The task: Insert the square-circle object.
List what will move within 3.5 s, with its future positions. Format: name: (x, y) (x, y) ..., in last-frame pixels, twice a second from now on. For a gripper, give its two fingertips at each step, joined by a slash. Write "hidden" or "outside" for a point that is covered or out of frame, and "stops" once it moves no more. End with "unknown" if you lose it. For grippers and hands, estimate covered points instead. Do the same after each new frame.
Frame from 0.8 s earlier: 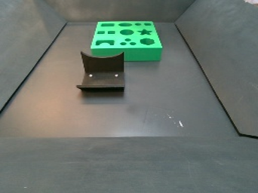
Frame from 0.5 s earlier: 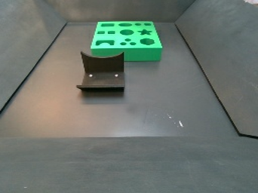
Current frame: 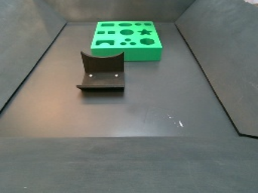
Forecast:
red square-circle peg: hidden hidden (145, 1) (144, 5) (143, 10) (145, 14) (147, 20) (147, 23)
robot gripper: outside outside outside outside (142, 7)/(142, 5) (144, 12)/(144, 10) (146, 18)/(146, 16) (146, 22)/(146, 19)

